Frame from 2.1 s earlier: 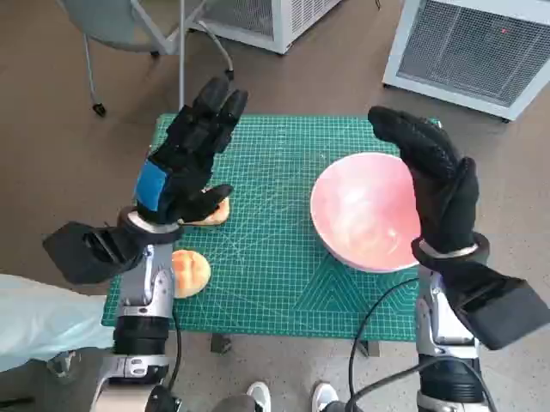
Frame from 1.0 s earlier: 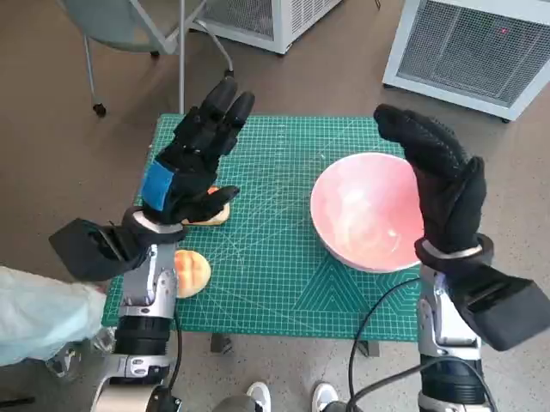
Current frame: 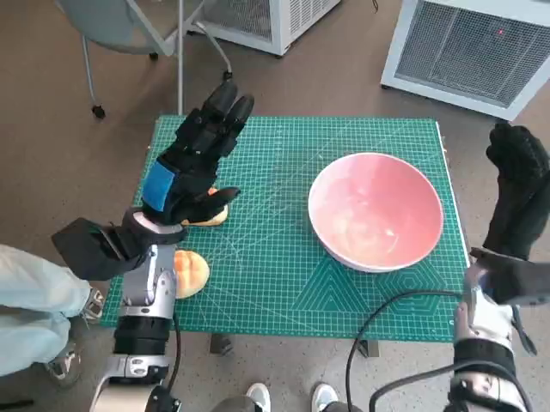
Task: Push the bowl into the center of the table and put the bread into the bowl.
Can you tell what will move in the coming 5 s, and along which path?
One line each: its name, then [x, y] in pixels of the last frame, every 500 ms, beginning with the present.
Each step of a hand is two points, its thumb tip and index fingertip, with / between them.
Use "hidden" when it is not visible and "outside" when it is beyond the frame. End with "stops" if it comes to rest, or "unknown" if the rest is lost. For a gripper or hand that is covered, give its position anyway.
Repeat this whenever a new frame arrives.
pink bowl: [378, 213] [372, 209] [366, 205] [343, 200] [315, 198] [302, 202] stops
left robot hand: [238, 191]/[250, 98] [236, 191]/[247, 98] [235, 192]/[243, 98] [228, 197]/[236, 101] [217, 201]/[223, 106] [215, 202]/[217, 109] [215, 203]/[217, 112] [230, 203]/[234, 111] [240, 202]/[247, 106] [236, 203]/[243, 102] [225, 208]/[233, 111]
right robot hand: [548, 170]/[509, 126] [520, 168]/[481, 139] [491, 167]/[453, 151] [470, 169]/[430, 152] [445, 155]/[403, 140] [427, 148]/[385, 136] [445, 124]/[402, 112] [459, 122]/[395, 97] [464, 144]/[379, 107] [462, 157]/[371, 116] [460, 159]/[368, 118]

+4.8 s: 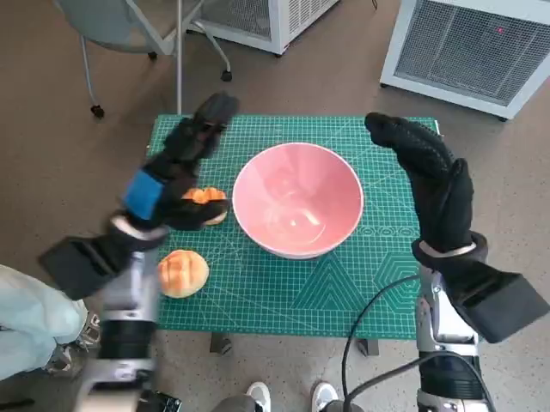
oblong ridged bread: [199, 207] [199, 207] [199, 207] [199, 207] [198, 190] [196, 173] [203, 157] [245, 152] [298, 186] [306, 201] [304, 208]
left robot hand: [229, 204]/[235, 101] [220, 213]/[230, 125] [212, 222]/[225, 149] [204, 231]/[219, 173] [199, 213]/[220, 161] [194, 195]/[222, 150] [199, 179]/[231, 136] [240, 178]/[277, 128] [285, 208]/[333, 169] [284, 220]/[334, 186] [245, 230]/[296, 178]
right robot hand: [461, 160]/[369, 118] [458, 158]/[367, 118] [455, 156]/[365, 118] [453, 154]/[363, 118] [457, 155]/[365, 117] [460, 156]/[368, 116] [464, 158]/[371, 115] [469, 160]/[374, 117] [474, 164]/[377, 120] [477, 171]/[380, 125] [472, 173]/[377, 127]

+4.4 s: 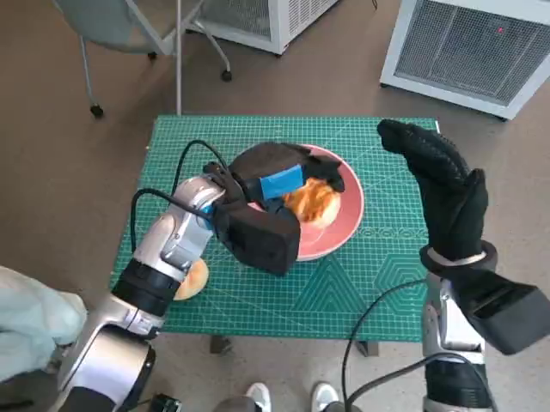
oblong ridged bread: [306, 200] [304, 206] [302, 213] [300, 219] stops
round bread bun: [184, 274] [184, 274] [184, 274] [184, 274] [184, 274] [184, 274] [184, 274] [185, 271] [183, 238] [197, 184] [266, 151]
left robot hand: [291, 218]/[342, 188] [252, 228]/[304, 180] [213, 238]/[265, 172] [174, 248]/[227, 164] [167, 276]/[219, 200] [162, 301]/[215, 233] [174, 298]/[219, 254] [174, 292]/[215, 261] [176, 259]/[211, 227] [191, 210]/[226, 170] [258, 178]/[297, 136]
right robot hand: [478, 171]/[381, 124] [473, 173]/[377, 126] [469, 174]/[374, 128] [464, 176]/[370, 130] [456, 171]/[363, 129] [449, 167]/[356, 128] [452, 164]/[355, 126] [456, 165]/[358, 126] [460, 165]/[360, 126] [468, 164]/[368, 124] [471, 166]/[370, 126]

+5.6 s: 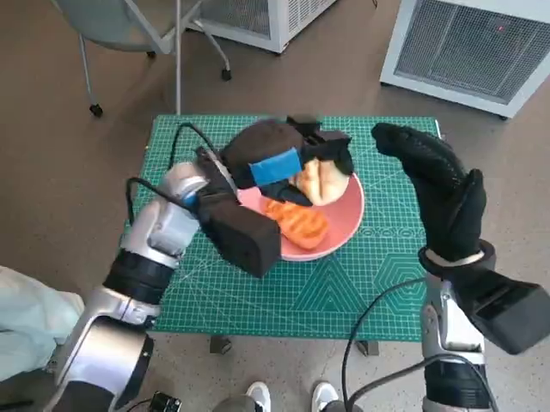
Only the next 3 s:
round bread bun: [319, 179] [315, 194] [310, 190] stops
left robot hand: [310, 203]/[351, 171] [302, 216]/[354, 176] [298, 217]/[354, 154] [285, 201]/[327, 106] [264, 177]/[283, 70] [250, 164]/[255, 48] [248, 167]/[253, 45]
right robot hand: [476, 171]/[376, 129] [478, 173]/[378, 128] [481, 173]/[382, 126] [487, 170]/[386, 123] [492, 147]/[386, 96] [494, 128]/[385, 76] [492, 119]/[384, 69]

